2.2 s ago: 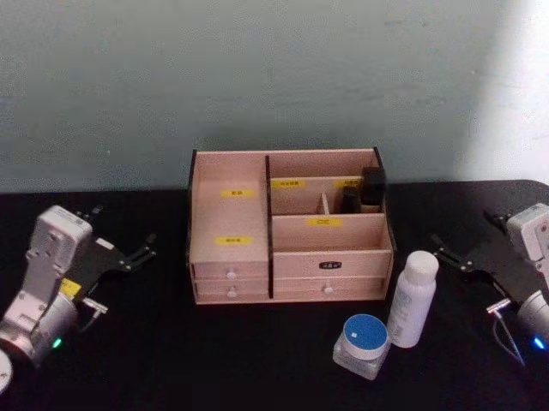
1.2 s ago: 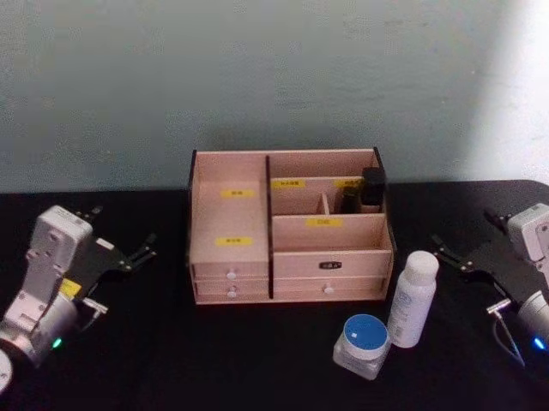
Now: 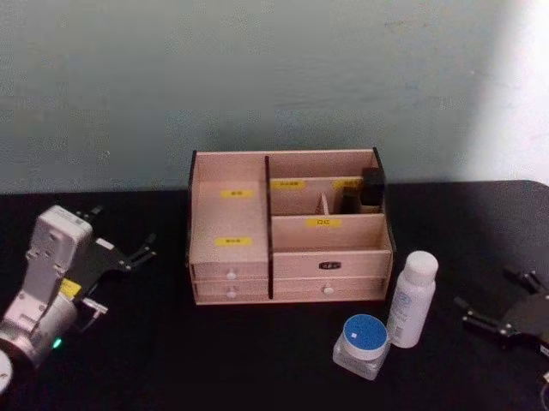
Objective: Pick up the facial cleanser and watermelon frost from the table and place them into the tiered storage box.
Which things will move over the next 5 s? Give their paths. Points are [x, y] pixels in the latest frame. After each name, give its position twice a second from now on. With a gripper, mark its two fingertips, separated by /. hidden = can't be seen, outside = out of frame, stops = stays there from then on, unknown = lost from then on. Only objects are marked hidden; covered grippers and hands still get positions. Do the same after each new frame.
white bottle: [413, 300] [413, 300] [413, 300] [413, 300] [413, 300] [413, 299] [416, 296] [418, 293] [420, 283] [409, 237] [371, 185]
robot's right gripper: [459, 299]/[507, 267] [432, 297]/[476, 264] [411, 285]/[455, 256] [401, 289]/[443, 261] [393, 292]/[434, 265] [393, 292]/[433, 265] [400, 286]/[425, 269] [401, 285]/[425, 268] [408, 277]/[432, 258] [396, 225]/[420, 205] [356, 170]/[380, 152]

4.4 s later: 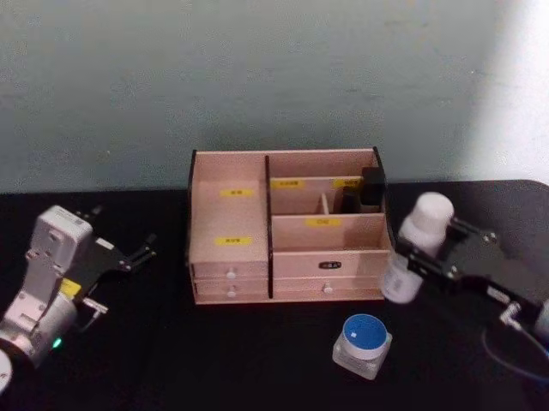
white bottle: [417, 248] [377, 192] [344, 159] [327, 160] [314, 164] [309, 174] [309, 184] [307, 186] stops
robot's right gripper: [401, 236]/[426, 216] [364, 180]/[388, 161] [330, 148]/[354, 130] [308, 147]/[331, 131] [298, 152]/[321, 135] [294, 165]/[316, 149] [294, 176]/[316, 161] [293, 181]/[314, 165] [288, 184]/[321, 161] [290, 184]/[326, 158] [308, 188]/[345, 161]

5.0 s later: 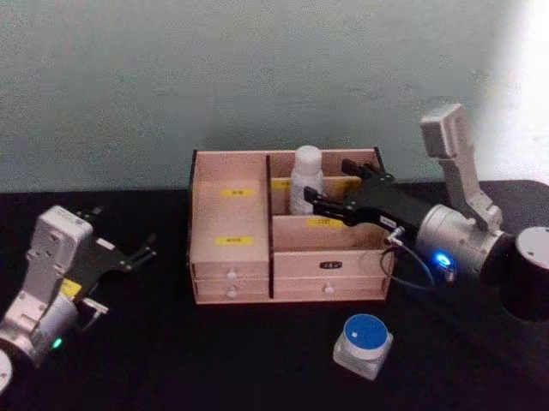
robot's right gripper: [308, 188]/[345, 161] [328, 252]/[362, 218] [338, 309]/[369, 270] [339, 342]/[366, 300] [341, 349]/[368, 307] [342, 351]/[369, 308] [345, 349]/[372, 307] [345, 349]/[372, 307] [345, 349]/[372, 307] [346, 348]/[371, 308] [348, 343]/[367, 312]

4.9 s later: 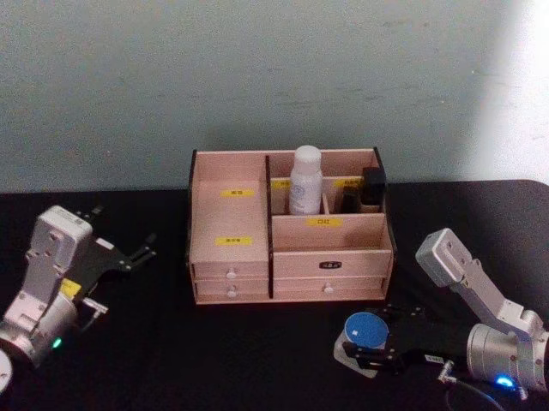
clear jar with blue lid: [364, 345] [364, 345] [364, 341] [360, 325] [330, 277] [290, 236] [259, 211] [237, 195] [236, 205] [235, 208] [235, 210]
robot's right gripper: [348, 343]/[368, 312] [348, 343]/[368, 312] [348, 343]/[368, 312] [347, 322]/[367, 290] [320, 281]/[340, 245] [273, 234]/[293, 199] [237, 201]/[258, 171] [219, 192]/[241, 166] [218, 203]/[239, 178] [217, 206]/[238, 181] [215, 212]/[243, 179]

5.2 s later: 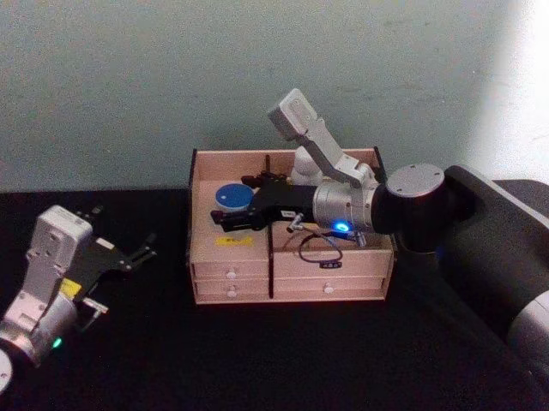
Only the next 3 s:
robot's right gripper: [214, 212]/[243, 178] [213, 203]/[243, 168] [255, 174]/[290, 141] [361, 158]/[405, 134] [410, 175]/[462, 162] [416, 199]/[467, 191] [412, 214]/[461, 207]

